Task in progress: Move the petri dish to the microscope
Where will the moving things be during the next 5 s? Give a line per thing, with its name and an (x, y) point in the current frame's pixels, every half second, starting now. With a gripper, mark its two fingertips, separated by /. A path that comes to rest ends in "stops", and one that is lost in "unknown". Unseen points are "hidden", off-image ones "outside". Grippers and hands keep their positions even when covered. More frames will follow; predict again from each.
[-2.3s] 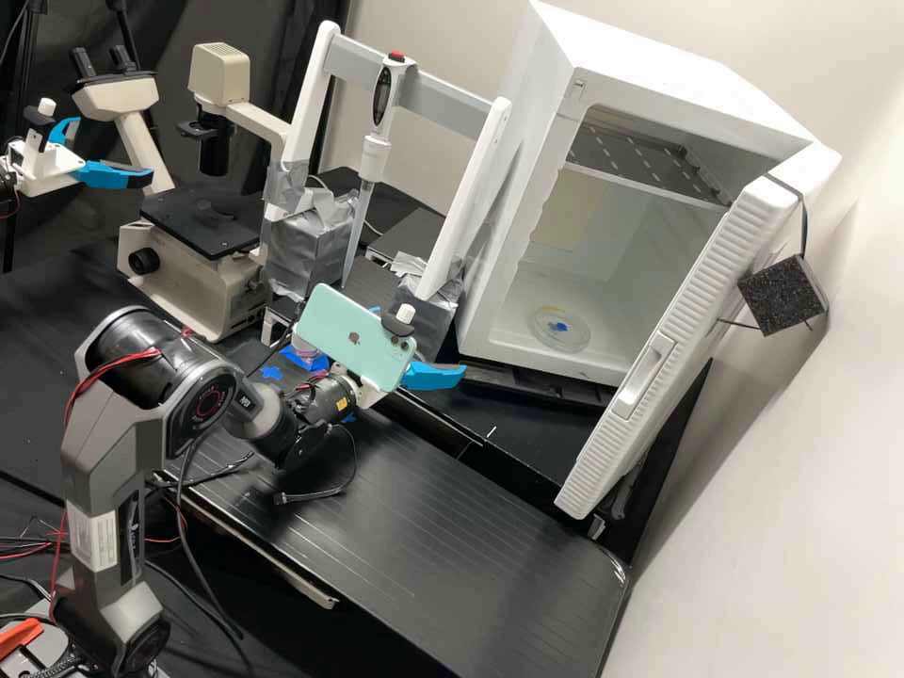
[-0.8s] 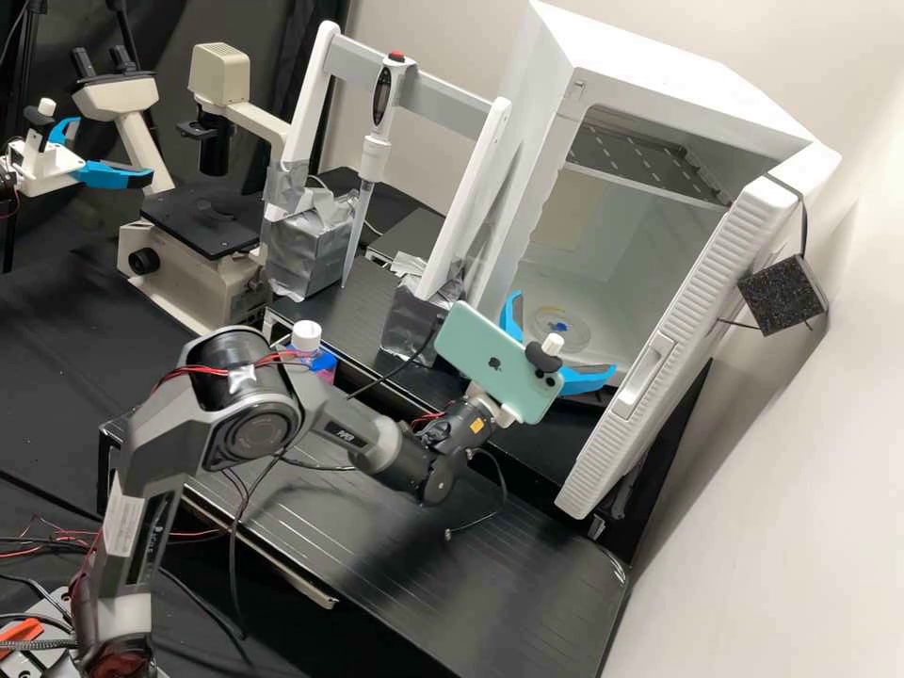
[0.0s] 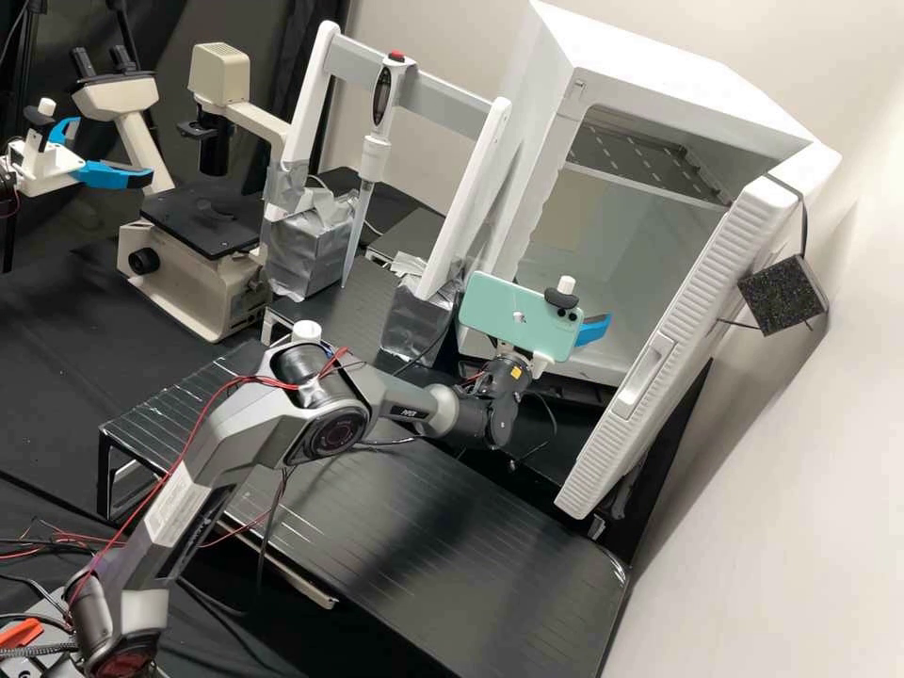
robot's right gripper: (611, 320)/(514, 277) (607, 335)/(514, 294) (614, 337)/(522, 298) (615, 339)/(522, 299) (602, 329)/(539, 302) (601, 328)/(537, 302) (601, 328)/(537, 302) (601, 328)/(537, 302) (594, 336)/(530, 307) (604, 354)/(537, 320) (577, 376)/(505, 339)

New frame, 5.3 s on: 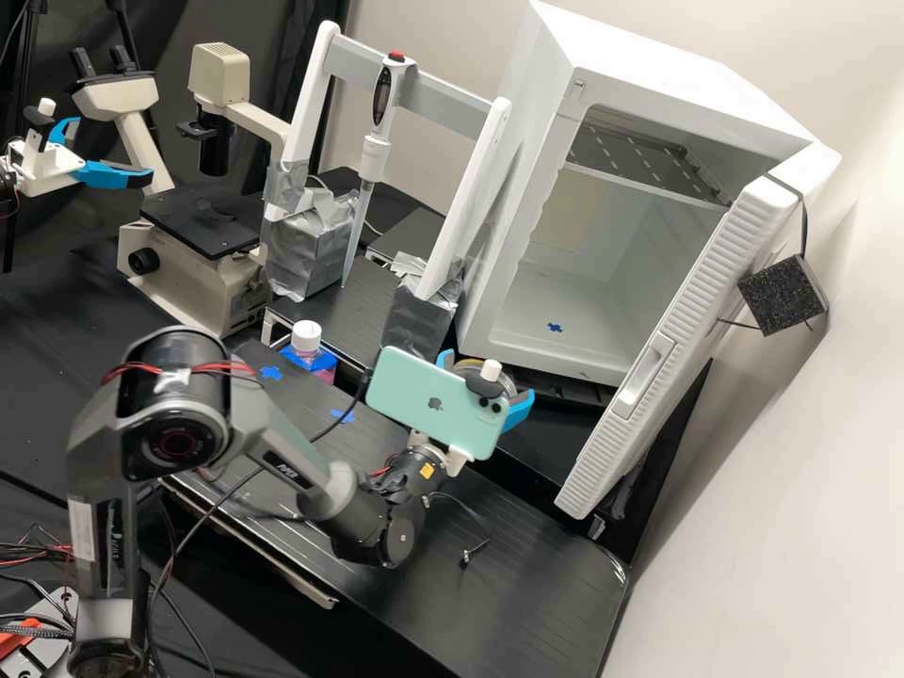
clear petri dish: (483, 386) (414, 367) (275, 288) hidden hidden hidden hidden hidden hidden hidden hidden
robot's right gripper: (531, 395)/(459, 357) (465, 370)/(388, 339) (327, 279)/(237, 271) (257, 214)/(162, 213) (233, 187)/(145, 187) (213, 172)/(130, 172) (234, 189)/(157, 188) (242, 197)/(168, 188) (240, 207)/(168, 199) (242, 202)/(172, 198) (240, 195)/(170, 192)

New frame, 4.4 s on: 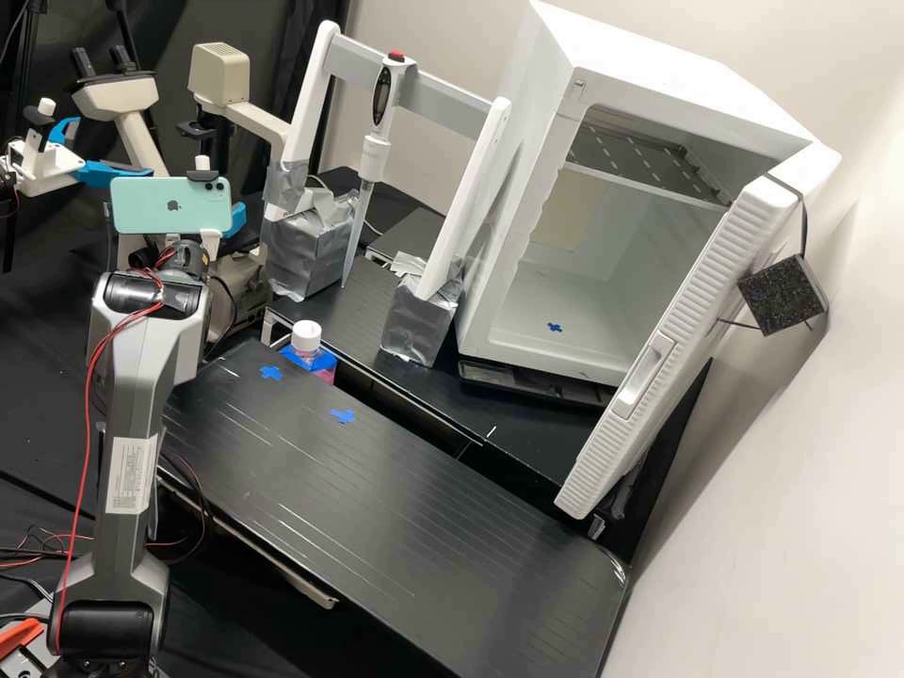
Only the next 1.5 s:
robot's right gripper: (241, 203)/(170, 199) (240, 196)/(170, 193) (258, 196)/(158, 194) (254, 202)/(153, 197)

